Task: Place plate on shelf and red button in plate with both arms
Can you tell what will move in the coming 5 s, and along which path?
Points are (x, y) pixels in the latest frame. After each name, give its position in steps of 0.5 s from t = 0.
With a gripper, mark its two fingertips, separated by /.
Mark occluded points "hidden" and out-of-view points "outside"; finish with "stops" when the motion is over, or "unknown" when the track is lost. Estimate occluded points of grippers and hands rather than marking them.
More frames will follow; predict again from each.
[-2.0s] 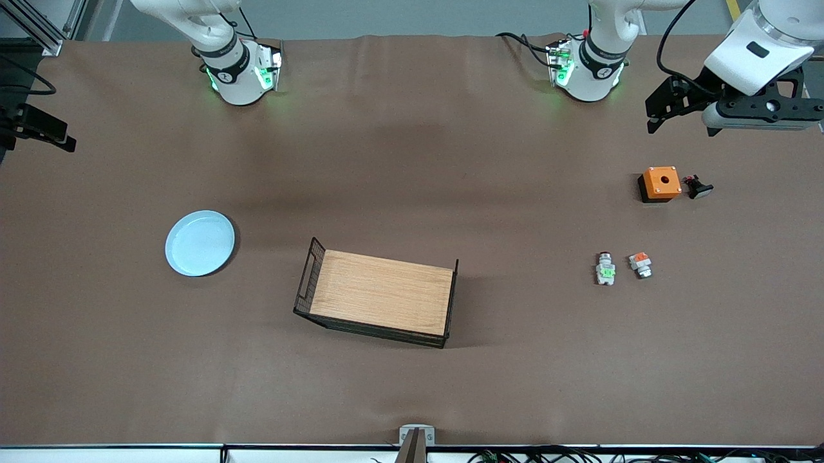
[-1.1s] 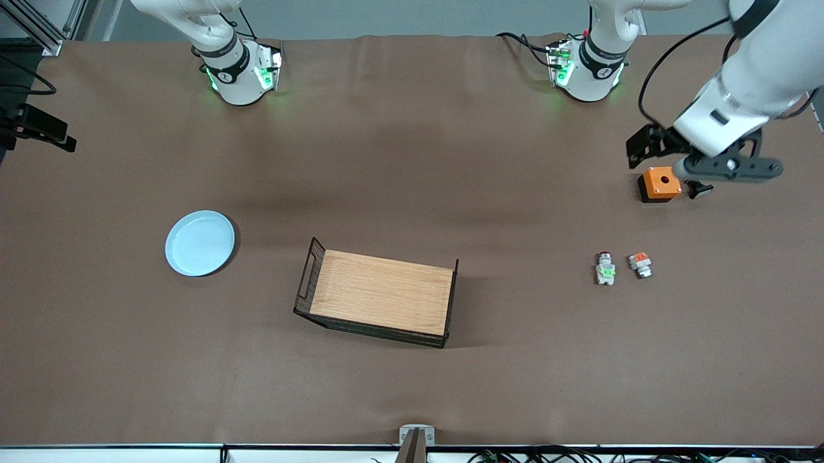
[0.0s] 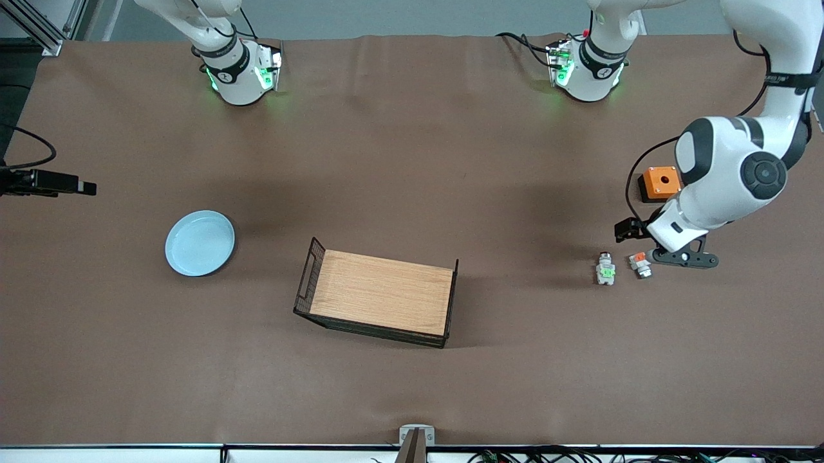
red button with green-white body: (605, 269) (605, 269) (605, 269) (605, 269) (605, 269) (605, 269) (606, 269) (606, 269) (605, 264) (602, 257) (599, 249)
robot's left gripper: (618, 240)/(655, 244) (603, 259)/(638, 263) (581, 265)/(613, 269) (580, 265)/(613, 269) (584, 267)/(616, 272) (586, 269)/(617, 275) (593, 271)/(617, 275) (598, 268)/(613, 271) (611, 268)/(626, 268) (611, 264)/(625, 256) (593, 263)/(602, 249)
robot's right gripper: (60, 192)/(95, 190) (74, 211)/(108, 210) (128, 246)/(160, 245) (139, 244)/(170, 243) (144, 240)/(175, 239) (145, 254)/(177, 244) (155, 267)/(185, 256) (158, 267)/(186, 254) (163, 267)/(188, 253) (176, 260)/(185, 255) (179, 255)/(179, 255)

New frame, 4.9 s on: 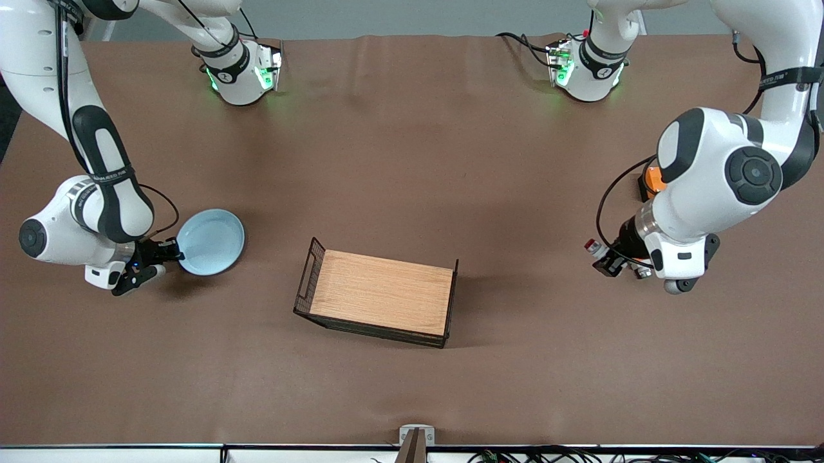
light blue plate: (210, 242) (197, 224) (185, 206) (208, 198) (243, 193) (299, 203) (359, 223) (378, 237) (385, 254) (386, 266) (384, 273)
red button with green-white body: (600, 252) (598, 239) (595, 227) (594, 222) (592, 220) (588, 217) (577, 214) (550, 210) (516, 218) (481, 230) (448, 238)
robot's left gripper: (598, 267)/(608, 254) (589, 256)/(597, 240) (598, 246)/(604, 228) (597, 237)/(603, 218) (596, 236)/(602, 218) (591, 235)/(597, 216) (581, 232)/(587, 213) (557, 226)/(561, 206) (524, 235)/(527, 215) (480, 244)/(481, 225) (454, 250)/(456, 231)
robot's right gripper: (179, 257)/(181, 256) (175, 245)/(176, 244) (154, 218)/(155, 218) (158, 187)/(159, 187) (191, 165)/(192, 165) (274, 180)/(274, 181) (333, 193)/(333, 193) (352, 205)/(353, 206) (363, 227)/(363, 228) (362, 239)/(362, 239) (361, 245)/(362, 246)

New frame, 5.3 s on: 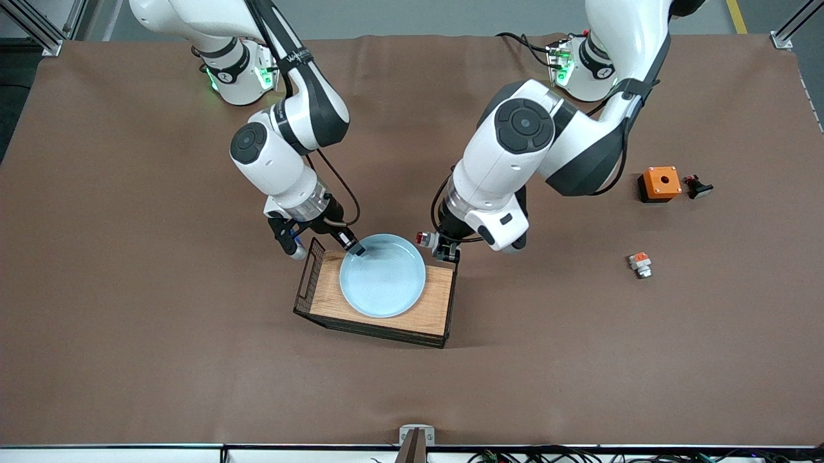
red button with green-white body: (431, 242) (414, 251) (403, 257) (400, 262) (398, 266) stops
robot's left gripper: (437, 255)/(439, 237) (420, 264)/(422, 247) (404, 270)/(407, 253) (400, 273)/(403, 257) (397, 278)/(401, 262) (395, 282)/(403, 258) (411, 277)/(428, 243) (510, 250)/(544, 223) (600, 228)/(647, 218) (639, 206)/(690, 206) (643, 173)/(696, 178)
robot's right gripper: (354, 243)/(361, 252) (352, 232)/(367, 254) (327, 192)/(349, 221) (182, 159)/(217, 178) (46, 159)/(87, 162) outside/(45, 127) outside/(46, 112) outside/(43, 85) outside/(52, 80) outside/(50, 84) (10, 105)/(69, 101)

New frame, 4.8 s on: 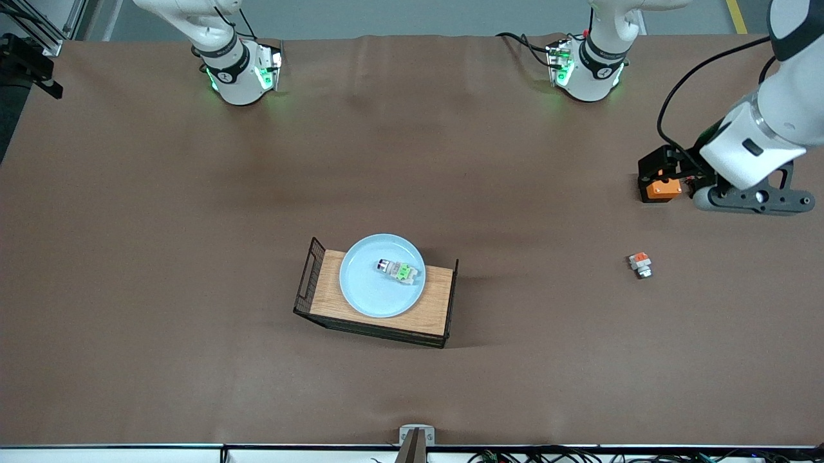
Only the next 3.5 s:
robot's left gripper: (642, 184)/(695, 188) (647, 166)/(701, 170) (646, 162)/(701, 167) stops

